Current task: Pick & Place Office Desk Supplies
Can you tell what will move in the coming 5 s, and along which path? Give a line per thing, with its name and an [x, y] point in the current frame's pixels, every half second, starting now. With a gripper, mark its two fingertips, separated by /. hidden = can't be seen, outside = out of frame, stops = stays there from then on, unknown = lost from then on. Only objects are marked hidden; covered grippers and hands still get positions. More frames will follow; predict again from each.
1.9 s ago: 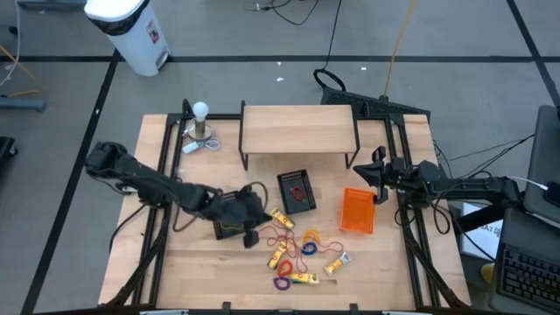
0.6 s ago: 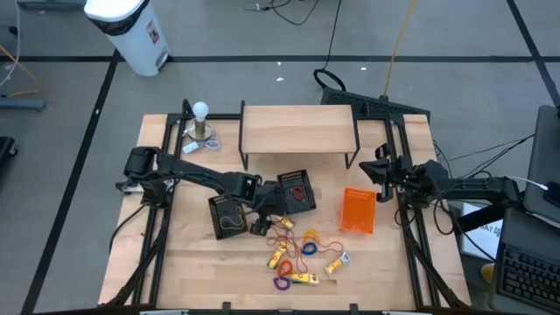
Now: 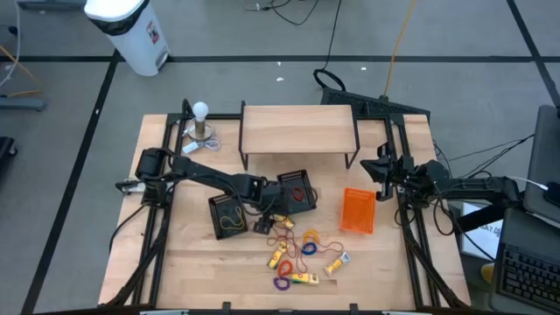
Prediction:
yellow glue tube: [282, 218] [282, 218] [282, 218] [283, 219] [283, 219] [282, 218] [266, 199] [244, 178] [218, 168] [208, 165] [214, 171]
robot's left gripper: [280, 206]/[276, 221] [281, 208]/[277, 223] [281, 210]/[277, 225] [281, 213]/[279, 221] [279, 217]/[277, 222] [278, 214]/[277, 219] [265, 195]/[263, 200] [245, 175]/[244, 181] [217, 164]/[216, 171] [212, 162]/[212, 169] [221, 170]/[221, 176]

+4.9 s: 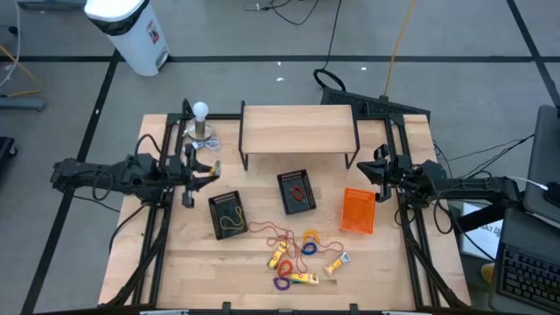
yellow glue tube: [213, 170] [214, 174] [215, 176] [218, 170] [231, 165] [262, 181] [282, 193] [286, 201] [283, 204] stops
robot's left gripper: [220, 170]/[220, 176] [223, 173]/[223, 179] [225, 178]/[225, 183] [224, 171]/[224, 176] [235, 161]/[236, 167] [267, 171]/[267, 178] [285, 195]/[284, 202] [287, 201]/[286, 206] [280, 204]/[279, 210] stops
robot's right gripper: [357, 164]/[357, 164] [357, 165]/[357, 165] [357, 166]/[357, 166] [357, 166]/[357, 166] [356, 166]/[356, 166] [355, 170]/[355, 170] [354, 188]/[353, 185] [333, 202]/[331, 187] [306, 215]/[303, 198] [293, 213]/[289, 197] [287, 215]/[283, 201]

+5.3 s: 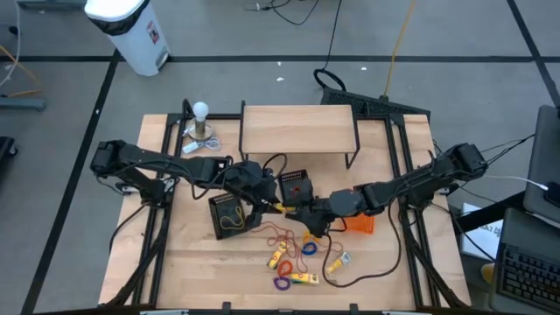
yellow glue tube: [283, 208] [284, 210] [286, 209] [302, 205] [337, 195] [366, 181] [377, 175] [371, 181] [365, 187] [363, 191] [364, 195]
robot's left gripper: [283, 207]/[281, 212] [282, 207]/[281, 213] [282, 203]/[279, 212] [262, 186]/[258, 204] [239, 181]/[239, 182] [234, 187]/[234, 187] stops
robot's right gripper: [285, 213]/[282, 202] [284, 210]/[283, 207] [288, 207]/[287, 204] [304, 206]/[303, 201] [340, 197]/[339, 192] [375, 177]/[373, 173] [378, 179]/[377, 175] [366, 189]/[365, 184] [363, 192]/[362, 187] [373, 178]/[372, 174] [364, 179]/[364, 175]

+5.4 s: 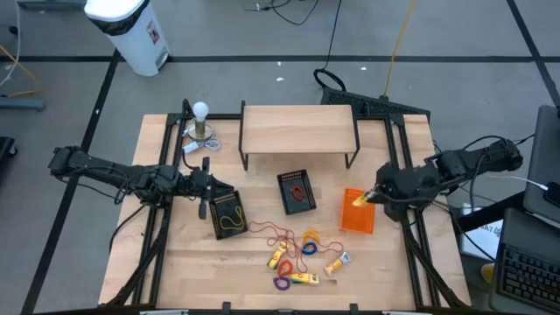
yellow glue tube: [365, 199] [363, 210] [360, 216] [358, 218] [357, 218] [357, 216] stops
robot's left gripper: [234, 188]/[234, 189] [234, 188]/[234, 189] [234, 188]/[234, 189] [234, 188]/[234, 189] [234, 188]/[234, 189] [234, 188]/[234, 189] [234, 186]/[234, 187] [234, 186]/[234, 187] [234, 186]/[234, 187] [233, 176]/[233, 178] [233, 177]/[233, 178]
robot's right gripper: [368, 200]/[368, 197] [367, 212]/[367, 208] [363, 216]/[363, 213] [359, 223]/[359, 220] [360, 226]/[360, 219] [364, 228]/[363, 215] [361, 217]/[361, 203] [359, 208]/[360, 196] [356, 187]/[355, 182] [355, 192]/[355, 191] [353, 194]/[353, 194]

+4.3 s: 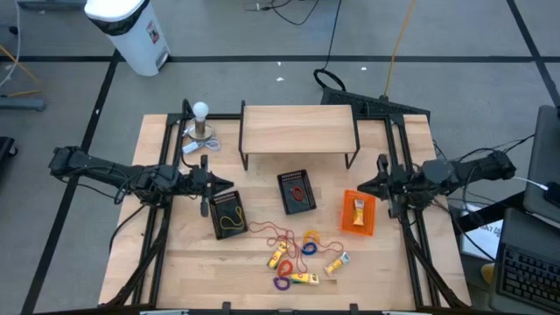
thin red elastic band: [268, 228] [268, 228] [268, 228] [268, 228] [268, 228] [268, 228] [268, 228] [268, 229] [270, 229] [260, 219] [246, 206]
robot's left gripper: [234, 183]/[234, 184] [233, 176]/[233, 178] [233, 176]/[233, 178] [250, 186]/[250, 186] [264, 211]/[264, 216] [265, 223]/[264, 233] [265, 225]/[264, 235] [265, 228]/[265, 231] [271, 229]/[271, 229] [278, 218]/[278, 218] [270, 199]/[270, 199]

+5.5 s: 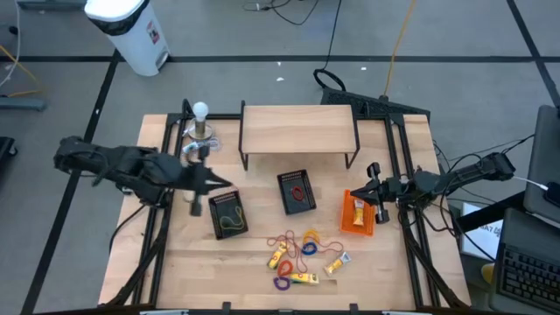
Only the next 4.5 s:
thin red elastic band: [233, 193] [225, 193] [217, 192] [208, 192] [206, 189] [210, 183] [220, 194] [231, 206] [232, 217] [230, 226]
robot's left gripper: [232, 183]/[232, 183] [210, 179]/[210, 179] [210, 183]/[210, 183] [207, 182]/[207, 182] [208, 184]/[208, 184] [204, 170]/[204, 170] [224, 178]/[224, 178] [230, 200]/[230, 200] [229, 209]/[229, 209] [227, 212]/[227, 212]

